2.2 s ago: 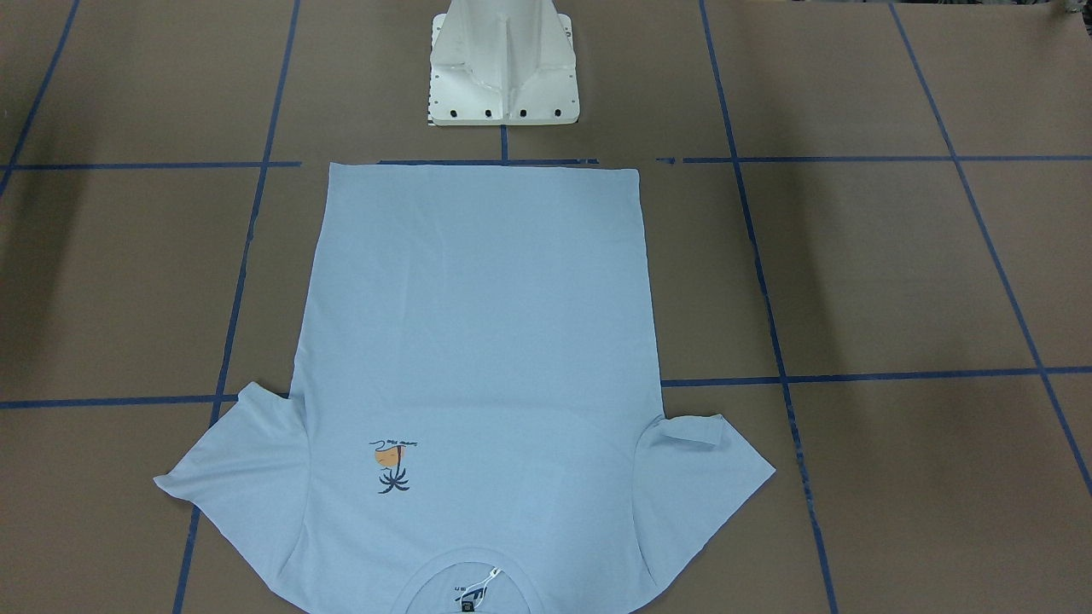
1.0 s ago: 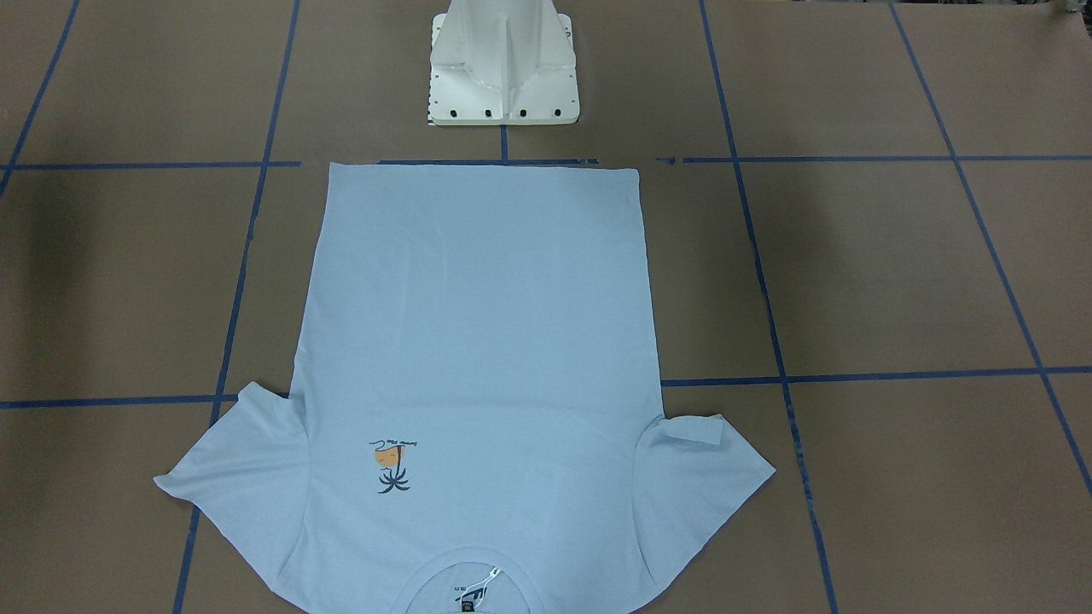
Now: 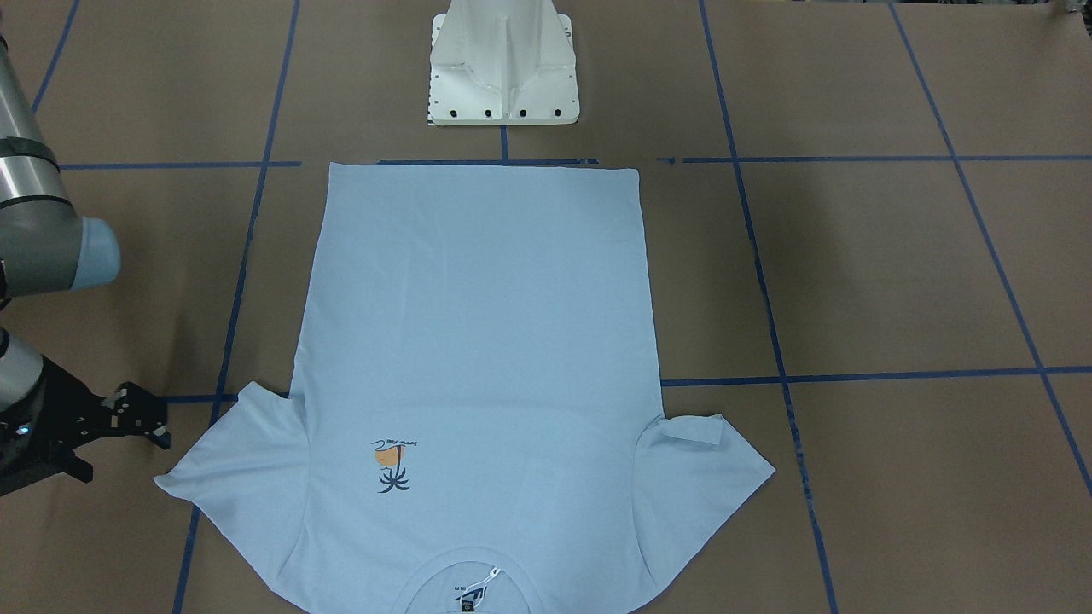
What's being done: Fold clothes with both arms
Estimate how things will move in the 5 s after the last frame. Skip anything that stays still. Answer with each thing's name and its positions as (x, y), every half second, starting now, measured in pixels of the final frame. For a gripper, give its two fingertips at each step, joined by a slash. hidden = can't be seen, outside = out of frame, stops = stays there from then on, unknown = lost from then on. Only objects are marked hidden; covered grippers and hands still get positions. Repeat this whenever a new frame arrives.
light blue T-shirt: (474, 413) (474, 413) (474, 413) (474, 413) (477, 412) (481, 410) (486, 409) (493, 407) stops
robot's right gripper: (164, 443)/(92, 473) (194, 463)/(125, 491) (199, 465)/(141, 488) (203, 472)/(151, 492) (187, 482)/(181, 484) (208, 465)/(206, 466) (339, 449)/(337, 449) (428, 468)/(426, 469) (433, 480)/(381, 491) (377, 525)/(304, 536) (352, 568)/(282, 579)

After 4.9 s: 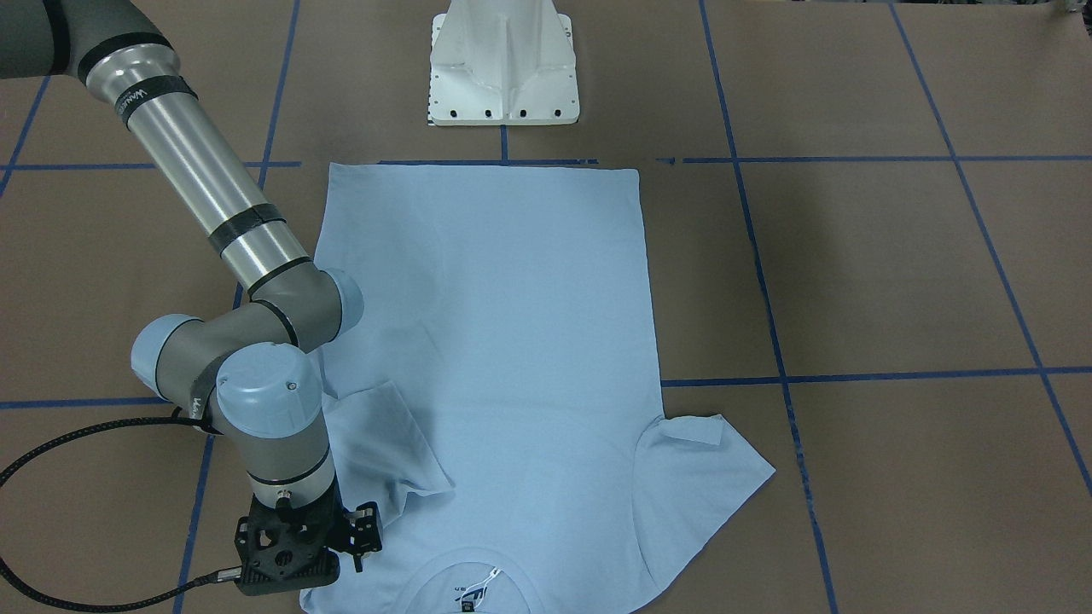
robot's left gripper: outside outside outside outside outside/(1030, 326) (891, 392)/(822, 389) (809, 469)/(748, 475) (784, 486)/(730, 493) (777, 501)/(732, 507) (762, 499)/(731, 503) (750, 494)/(723, 497)
robot's right gripper: (357, 564)/(285, 574) (321, 580)/(292, 585) (258, 600)/(255, 600) (258, 601)/(241, 605) (273, 577)/(190, 600) (224, 458)/(135, 478) (224, 378)/(134, 397) (242, 368)/(154, 387) stops

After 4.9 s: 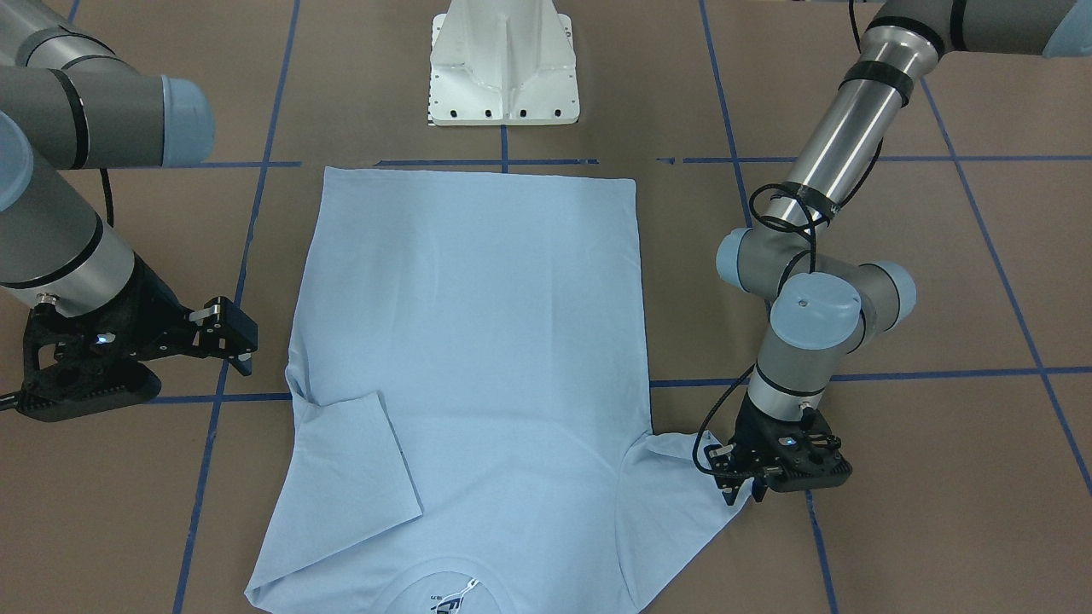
light blue T-shirt: (481, 411) (480, 411) (476, 409) (469, 406) (464, 404) stops
robot's left gripper: (754, 496)/(725, 499) (730, 488)/(727, 488) (713, 489)/(712, 489) (577, 482)/(577, 482) (541, 485)/(540, 485) (537, 496)/(536, 496) (534, 504)/(533, 504) (515, 496)/(514, 496) (496, 480)/(495, 481) (496, 476)/(484, 478) (535, 464)/(470, 470)

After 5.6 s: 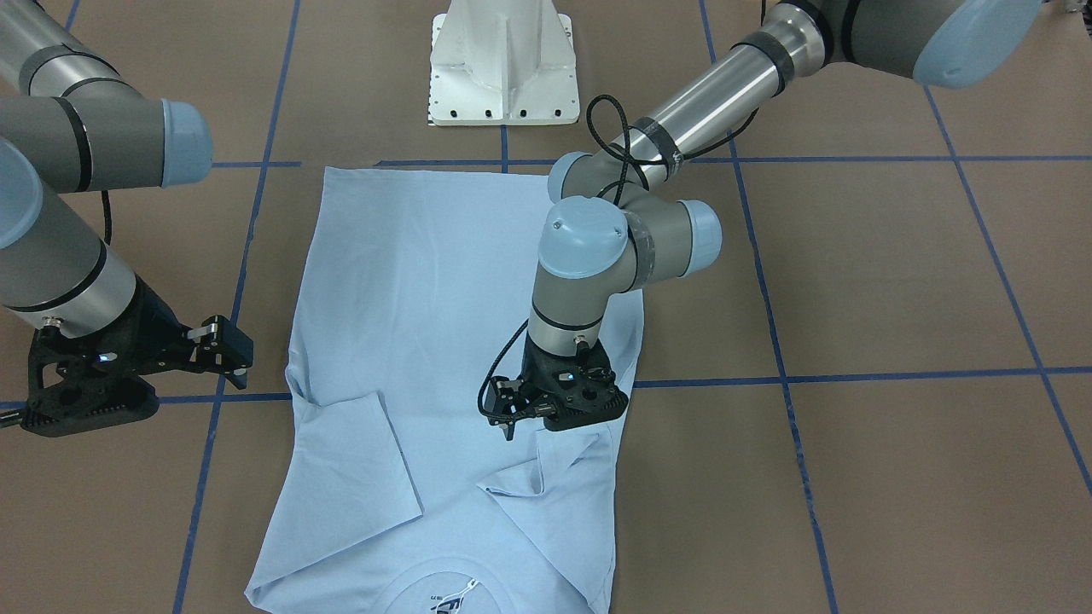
robot's left gripper: (571, 424)/(510, 436) (559, 425)/(503, 440) (569, 441)/(526, 453) (554, 435)/(525, 443) (554, 436)/(533, 441) stops

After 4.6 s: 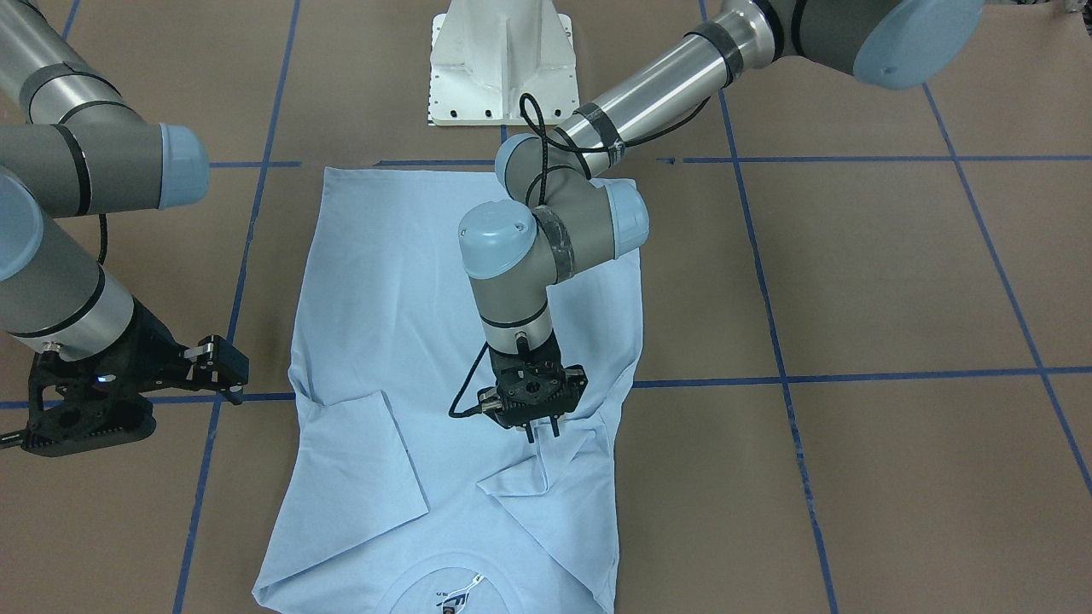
robot's left gripper: (554, 432)/(531, 437) (546, 435)/(541, 437) (542, 436)/(542, 436) (544, 426)/(544, 427) (550, 415)/(549, 415) (548, 396)/(548, 396) (549, 389)/(548, 389) (566, 377)/(555, 376) (623, 344)/(559, 335) (695, 292)/(629, 279) (726, 239)/(662, 224)
robot's right gripper: (237, 397)/(154, 413) (236, 397)/(154, 413) (235, 399)/(153, 414) (235, 399)/(152, 415) (235, 399)/(152, 415) (235, 399)/(152, 415) (235, 399)/(153, 414) (236, 399)/(153, 414) (238, 396)/(156, 411) (273, 334)/(202, 344) (327, 215)/(267, 220)

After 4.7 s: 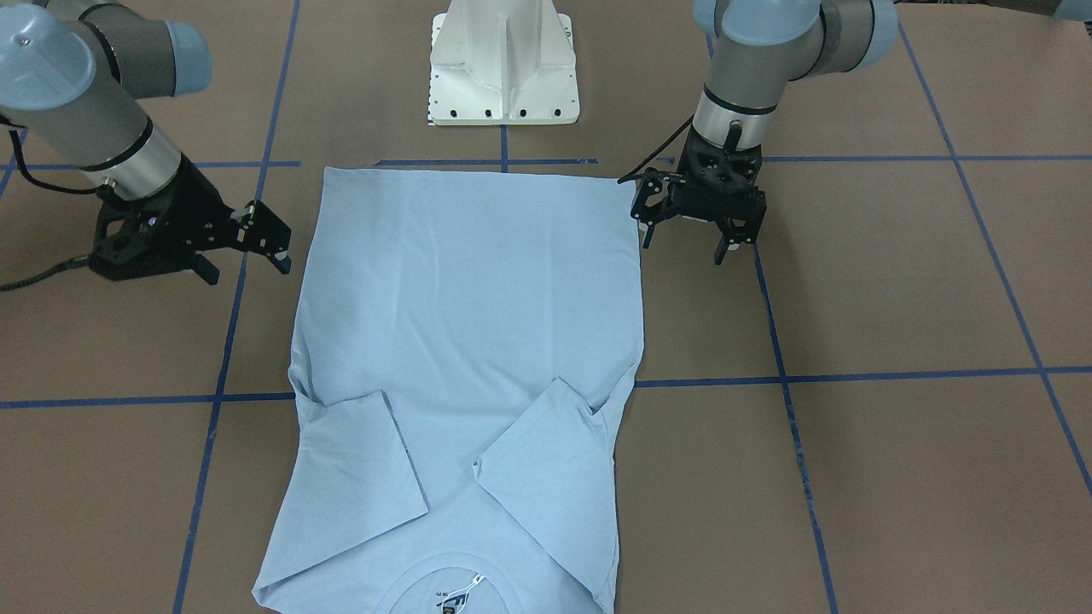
robot's left gripper: (713, 262)/(648, 247) (726, 231)/(663, 216) (721, 228)/(659, 214) (719, 229)/(657, 215) (717, 231)/(655, 217) (717, 232)/(655, 218) (715, 235)/(653, 222) (675, 205)/(618, 199) (642, 173)/(592, 177) (647, 186)/(600, 192) (645, 186)/(603, 192)
robot's right gripper: (288, 268)/(223, 278) (366, 185)/(310, 187) (380, 159)/(327, 161) (366, 167)/(313, 166) (358, 173)/(308, 171) (341, 171)/(330, 171) (335, 170)/(334, 170) stops

